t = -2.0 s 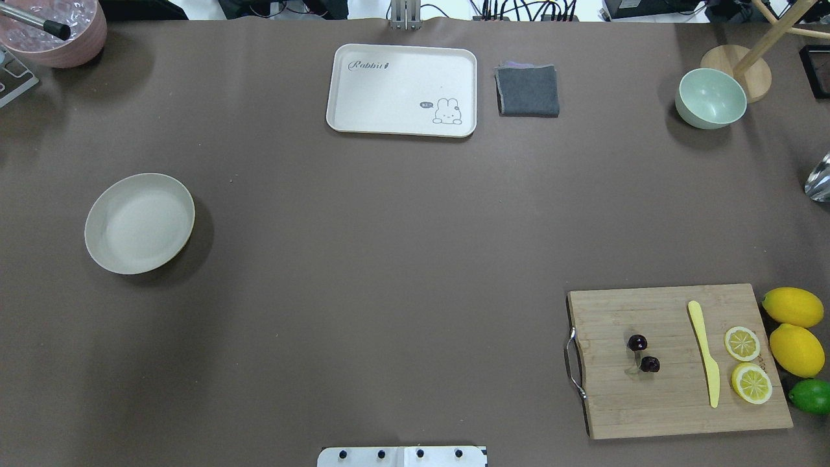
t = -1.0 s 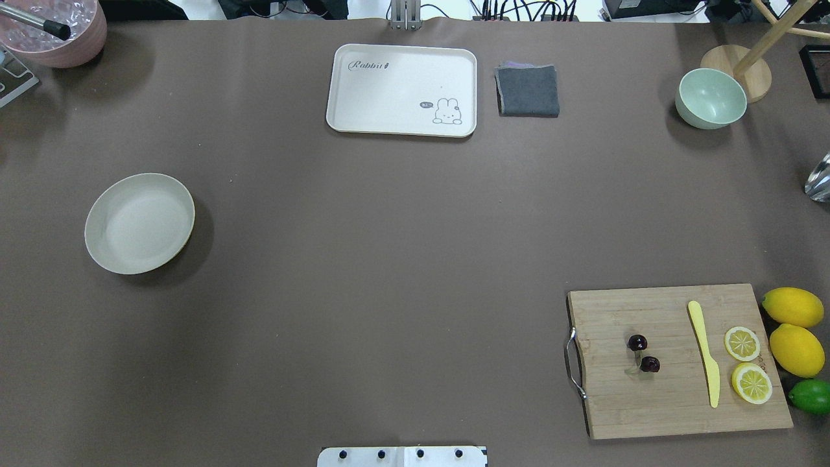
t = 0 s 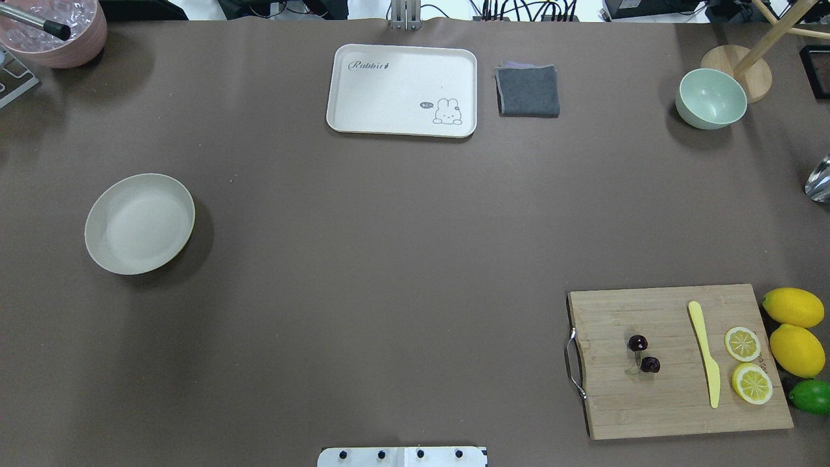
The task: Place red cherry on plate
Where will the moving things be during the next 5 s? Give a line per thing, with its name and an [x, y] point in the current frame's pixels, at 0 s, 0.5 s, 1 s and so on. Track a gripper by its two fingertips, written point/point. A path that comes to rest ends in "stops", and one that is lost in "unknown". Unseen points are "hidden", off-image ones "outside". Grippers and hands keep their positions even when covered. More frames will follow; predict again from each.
round cream plate: [140, 223] [140, 223] [140, 223] [142, 224] [179, 219] [222, 213] [268, 212] [320, 232] [372, 251] [406, 263] [406, 263]
robot's left gripper: outside [13, 188]/[51, 197] [69, 197]/[103, 205] [97, 211]/[121, 218] [111, 215]/[120, 218] [142, 202]/[144, 202] [235, 205]/[237, 205] [329, 238]/[331, 238] [348, 256]/[353, 256] [310, 230]/[349, 228] [130, 137]/[185, 140]
robot's right gripper: outside outside [808, 209]/outside [800, 209]/outside [800, 210]/outside [800, 210]/outside [799, 209]/outside [798, 209]/outside [797, 208]/outside [762, 215]/[811, 219] [707, 249]/[757, 253]

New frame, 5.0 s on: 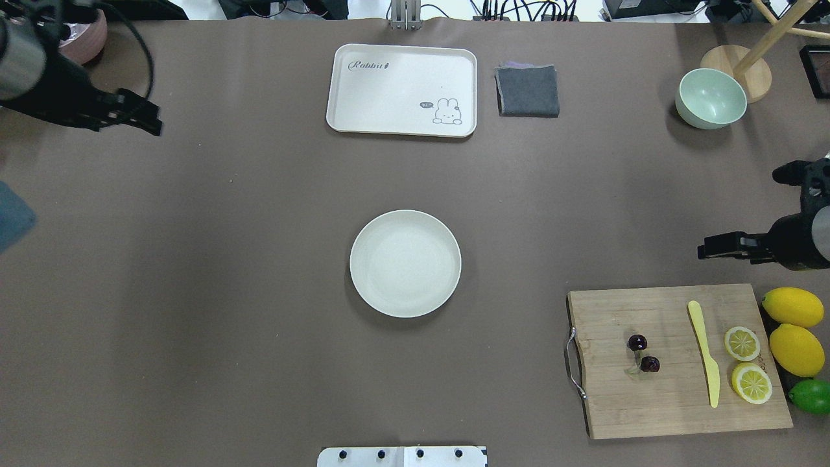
pair of dark red cherries: [643, 354] [643, 354] [643, 354] [643, 354] [644, 353] [634, 342] [595, 319] [498, 294] [420, 274] [398, 267] [397, 267]
robot's left gripper: [107, 128]/[163, 133] outside outside outside outside outside outside outside outside outside outside
robot's right gripper: [703, 252]/[752, 256] [660, 290]/[711, 293] [633, 331]/[683, 330] [620, 351]/[663, 347] [632, 349]/[653, 347] [637, 340]/[651, 339] [590, 311]/[604, 310] [495, 288]/[509, 288] [416, 264]/[430, 266] [394, 245]/[426, 253] [421, 199]/[470, 212]

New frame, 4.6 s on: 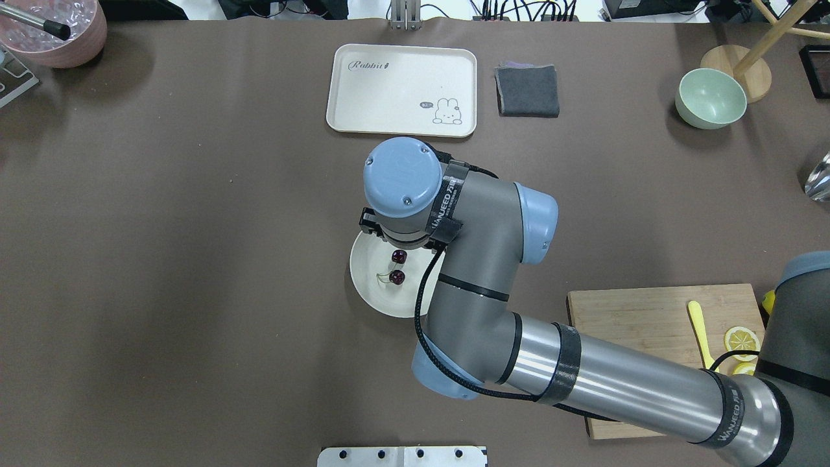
robot's right gripper: [393, 239]/[432, 248] [442, 189]/[491, 200] [593, 154]/[648, 153] [794, 150]/outside outside outside outside outside stops

